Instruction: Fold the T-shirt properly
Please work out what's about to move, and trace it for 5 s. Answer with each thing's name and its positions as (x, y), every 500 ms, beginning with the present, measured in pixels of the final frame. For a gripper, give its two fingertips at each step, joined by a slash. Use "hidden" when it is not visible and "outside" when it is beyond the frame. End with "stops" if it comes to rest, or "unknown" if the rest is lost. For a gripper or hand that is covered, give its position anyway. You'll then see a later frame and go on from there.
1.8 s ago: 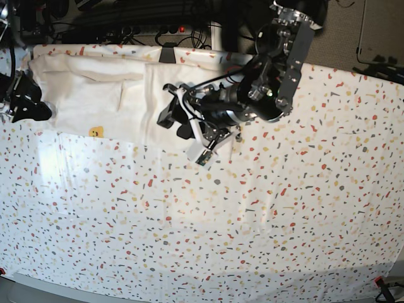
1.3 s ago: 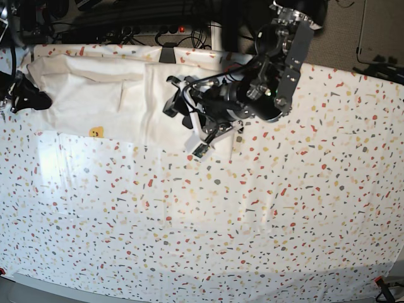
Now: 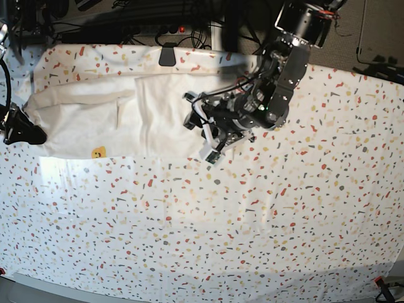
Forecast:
white T-shirt: (138, 118) (140, 121) (151, 121) (171, 120) (186, 121) (189, 123) (176, 151) (186, 158) (198, 161) (207, 160) (210, 162)
robot's left gripper: (206, 129)/(192, 120) (217, 149)/(201, 141) (219, 188)/(201, 178) (245, 181)/(228, 170) (260, 127)/(244, 115) (261, 94)/(245, 83) (237, 131)/(223, 121) (235, 138)/(221, 128) (235, 138)/(221, 128) (239, 142)/(225, 132) (250, 157)/(236, 147)
robot's right gripper: (40, 148)/(39, 147) (39, 152)/(39, 151) (64, 161)/(64, 160) (122, 157)/(121, 157) (126, 171)/(126, 171) (123, 186)/(123, 186) (116, 189)/(115, 189) (154, 200)/(153, 200) (198, 206)/(197, 206) (205, 198)/(204, 198) (205, 198)/(205, 198)

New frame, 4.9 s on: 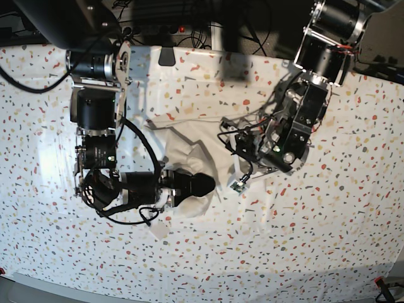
robot's left gripper: (251, 156)/(236, 146) (249, 182)/(235, 171) (287, 206)/(271, 196) (287, 206)/(272, 197) (270, 204)/(254, 196) (186, 192)/(172, 178) (196, 197)/(178, 188) (168, 183)/(155, 168) (189, 182)/(175, 169) (211, 185)/(198, 173) (247, 183)/(233, 174)
robot's right gripper: (205, 198)/(204, 198) (205, 198)/(204, 198) (220, 198)/(214, 199) (232, 210)/(225, 211) (140, 217)/(127, 219) (81, 175)/(69, 177) (84, 179)/(72, 180) stops

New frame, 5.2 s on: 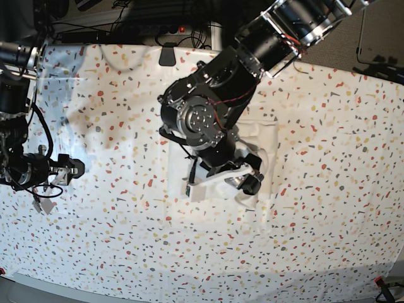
white T-shirt: (222, 160) (222, 160) (224, 161) (224, 161) (224, 161) (224, 161) (228, 163) (238, 166) (247, 170) (246, 167) (244, 162)
robot's left gripper: (254, 193)/(240, 185) (248, 155)/(233, 150) (264, 196)/(250, 190) (260, 169)/(246, 163) (257, 178)/(243, 172) (221, 132)/(207, 124) (221, 141)/(207, 133) (271, 153)/(256, 146) (289, 165)/(273, 157) (281, 170)/(266, 161) (299, 183)/(285, 174)
robot's right gripper: (85, 179)/(73, 181) (85, 180)/(74, 181) (96, 197)/(86, 197) (133, 222)/(125, 221) (187, 246)/(172, 251) (188, 233)/(174, 241) (175, 184)/(162, 193) (176, 180)/(164, 186) (188, 198)/(175, 207) (212, 158)/(201, 164) (200, 196)/(187, 204)

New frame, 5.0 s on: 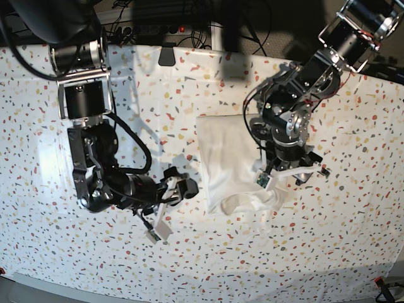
white T-shirt: (244, 162) (244, 162) (244, 163) (244, 163) (247, 163) (251, 163) stops
robot's left gripper: (299, 183)/(285, 174) (296, 200)/(281, 191) (291, 202)/(276, 193) (275, 218)/(258, 210) (237, 196)/(221, 187) (254, 187)/(237, 180) (251, 241)/(233, 233) (256, 220)/(239, 218) (262, 206)/(246, 204) (259, 241)/(242, 237) (304, 221)/(287, 213)
robot's right gripper: (200, 196)/(187, 204) (236, 208)/(222, 218) (225, 230)/(210, 238) (143, 253)/(128, 261) (93, 219)/(79, 226) (93, 218)/(79, 224) (94, 218)/(79, 224) (95, 213)/(81, 219) (97, 215)/(82, 220) (101, 222)/(87, 226) (116, 206)/(103, 213)

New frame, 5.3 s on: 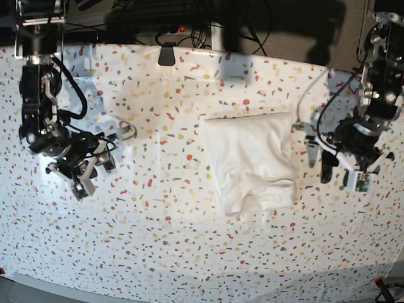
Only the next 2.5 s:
robot's left gripper: (340, 185)/(321, 181) (351, 92)/(332, 87) (355, 29)/(338, 26) outside outside outside
robot's right gripper: (118, 174)/(103, 182) (96, 87)/(79, 99) (115, 1)/(101, 7) (118, 8)/(108, 5) (115, 25)/(105, 21) (144, 22)/(132, 24)

